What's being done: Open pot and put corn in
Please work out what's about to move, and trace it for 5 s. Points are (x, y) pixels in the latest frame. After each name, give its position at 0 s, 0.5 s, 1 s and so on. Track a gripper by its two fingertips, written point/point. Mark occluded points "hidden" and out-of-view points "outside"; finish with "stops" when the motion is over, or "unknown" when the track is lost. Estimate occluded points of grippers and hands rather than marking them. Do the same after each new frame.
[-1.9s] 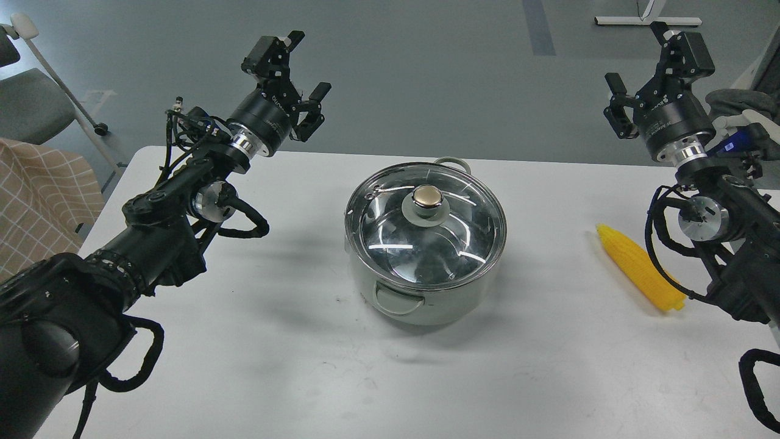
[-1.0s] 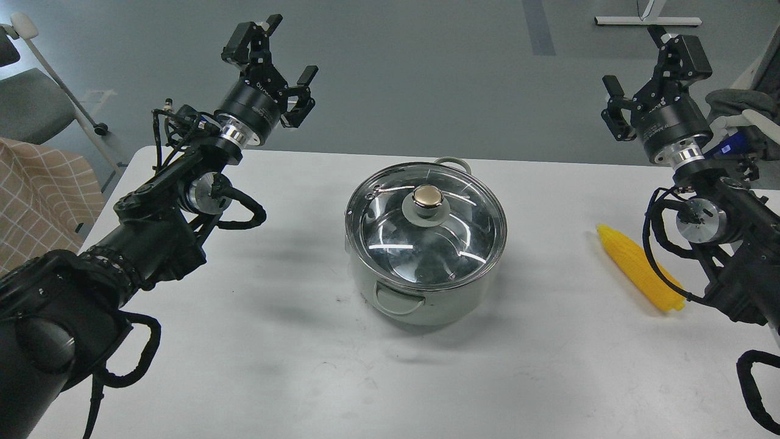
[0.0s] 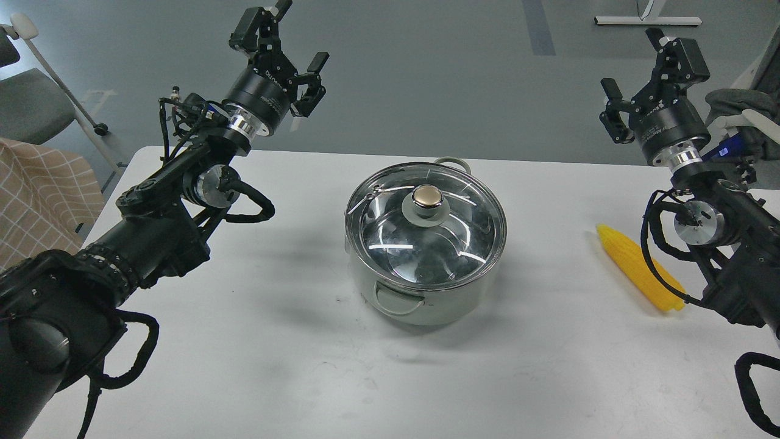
glass pot lid: (425, 224) (425, 224) (425, 224) (425, 224) (425, 224) (425, 224) (339, 167) (260, 171) (209, 239) (205, 264) (203, 271)
robot's left gripper: outside/(324, 49) outside/(374, 13) (429, 175)/(403, 127) (441, 206)/(416, 163) (442, 219)/(416, 178) (439, 200)/(439, 200) (418, 137)/(418, 137) (248, 138)/(248, 138) (206, 216)/(206, 216) (212, 255)/(192, 244) (212, 252)/(174, 235)
robot's right gripper: (651, 35)/(607, 81) (673, 38)/(629, 84) (694, 55)/(650, 101) (694, 63)/(649, 107) (695, 67)/(651, 111) (694, 71)/(651, 115) (695, 69)/(651, 114) (696, 72)/(652, 116) (692, 86)/(650, 129) stops

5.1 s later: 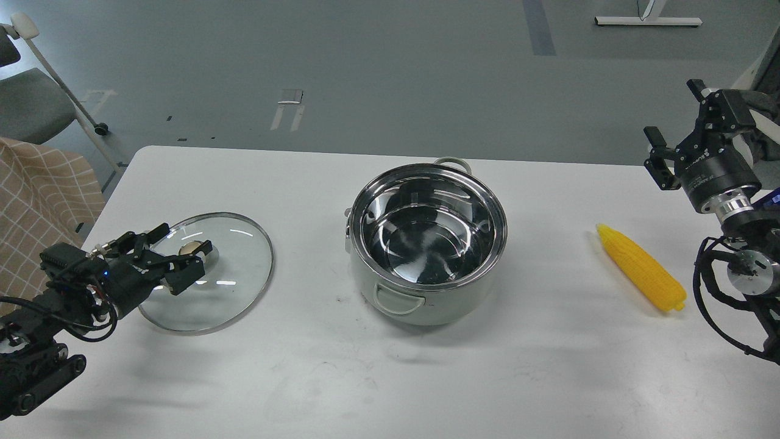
yellow corn cob: (641, 267) (641, 267) (641, 267) (640, 267) (637, 267) (643, 168) (472, 118) (441, 189) (428, 217) (425, 241) (428, 248)
robot's left gripper: (210, 246)/(171, 231) (184, 110)/(149, 116) (152, 10)/(186, 60) outside/(191, 41) outside/(189, 36) outside/(183, 29) outside/(181, 28) outside/(180, 30) outside/(181, 30) outside/(181, 30) outside/(187, 30)
robot's right gripper: (692, 86)/(650, 129) (714, 75)/(693, 122) (680, 199)/(722, 201) (628, 267)/(668, 256) (626, 273)/(626, 273) (630, 170)/(630, 170) (455, 131)/(455, 131) (432, 205)/(432, 204) (415, 241)/(426, 218) (418, 257)/(437, 217) (422, 90)/(460, 71)

